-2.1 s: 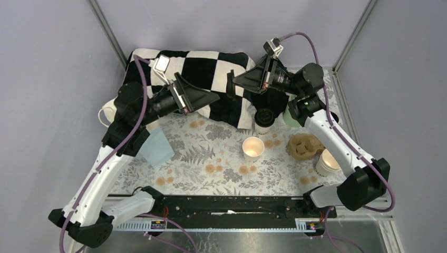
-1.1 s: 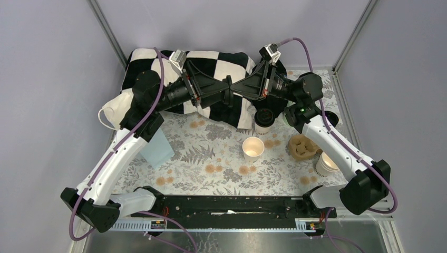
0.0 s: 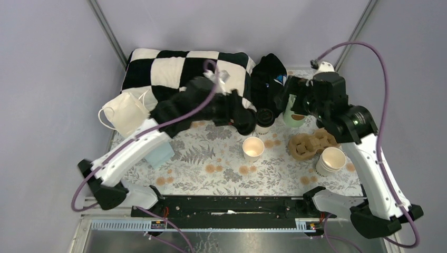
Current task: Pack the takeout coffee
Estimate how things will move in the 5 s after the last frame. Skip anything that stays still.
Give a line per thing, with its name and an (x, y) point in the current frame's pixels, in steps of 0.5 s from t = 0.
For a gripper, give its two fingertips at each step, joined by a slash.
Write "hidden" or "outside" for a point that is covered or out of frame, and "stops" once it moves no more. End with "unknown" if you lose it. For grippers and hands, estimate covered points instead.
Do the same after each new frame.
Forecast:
black cup lid: (245, 123) (248, 146) (253, 144) (253, 145) stops
robot's left gripper: (238, 121)/(252, 118) (240, 142)/(256, 146) (248, 138)/(263, 144) (246, 140)/(261, 147) (247, 141)/(262, 148) (247, 142)/(262, 149) (248, 140)/(263, 147) (247, 142)/(261, 149) (246, 140)/(263, 148) (223, 141)/(238, 142) (231, 143)/(239, 140)
robot's right gripper: (276, 98)/(298, 102) (311, 116)/(338, 120) (314, 117)/(342, 119) (314, 117)/(342, 119) (314, 117)/(342, 119) (314, 117)/(342, 120) (313, 117)/(341, 119) (312, 116)/(340, 117) (310, 116)/(337, 117) (286, 125)/(308, 126) (257, 144)/(267, 145)

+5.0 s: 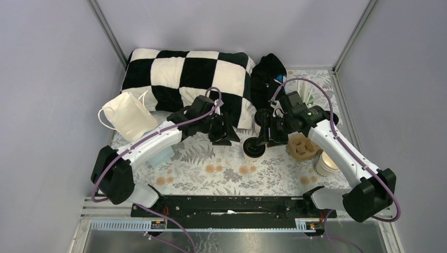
robot's left gripper: (232, 143)/(239, 140) (234, 148)/(240, 145) (236, 150)/(242, 148) (227, 150)/(234, 148) (233, 142)/(245, 137) (239, 144)/(250, 138) (238, 146)/(248, 140) (239, 147)/(248, 142) (238, 151)/(248, 146) stops

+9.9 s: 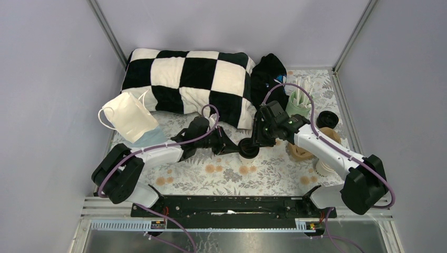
robot's left gripper: (238, 150)/(239, 150) (237, 150)/(239, 149) (239, 150)/(239, 149) (239, 150)/(240, 148) (238, 150)/(239, 149) (240, 148)/(241, 147) (237, 148)/(241, 145) (232, 150)/(240, 147) (228, 151)/(240, 147) (233, 152)/(247, 148) (236, 154)/(248, 150)

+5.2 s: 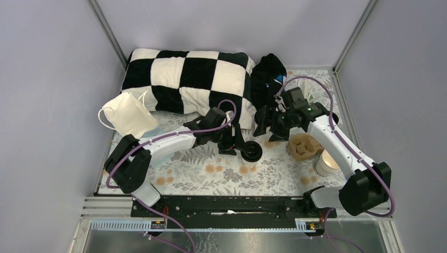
robot's left gripper: (236, 154)/(248, 150) (238, 154)/(248, 151) (238, 153)/(247, 150) (239, 153)/(247, 150) (239, 154)/(246, 151) (240, 153)/(247, 150) (239, 152)/(248, 149) (234, 155)/(248, 149) (237, 144)/(248, 138) (238, 149)/(247, 145) (238, 149)/(244, 147)
robot's right gripper: (254, 135)/(268, 140) (248, 153)/(259, 158) (248, 156)/(256, 161) (248, 157)/(255, 162) (248, 154)/(256, 160) (248, 154)/(256, 160) (252, 147)/(262, 153) (254, 141)/(263, 146) (255, 147)/(266, 154) (250, 152)/(257, 158) (248, 154)/(254, 160)

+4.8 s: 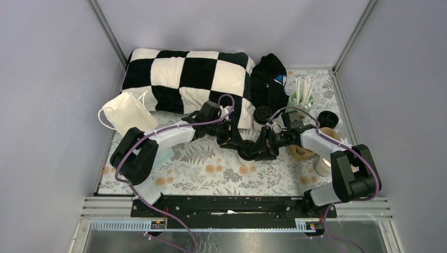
robot's left gripper: (239, 149)/(246, 146) (237, 150)/(242, 148) (235, 151)/(242, 148) (235, 151)/(242, 148) (236, 152)/(242, 149) (236, 151)/(242, 149) (236, 152)/(241, 149) (236, 153)/(240, 151) (236, 154)/(241, 151) (231, 151)/(241, 149) (221, 131)/(235, 130)
robot's right gripper: (249, 153)/(255, 159) (248, 154)/(253, 160) (249, 155)/(259, 164) (246, 152)/(252, 161) (245, 153)/(251, 162) (245, 154)/(249, 161) (244, 154)/(250, 163) (246, 156)/(251, 164) (244, 157)/(250, 165) (248, 150)/(261, 156) (240, 140)/(259, 136)

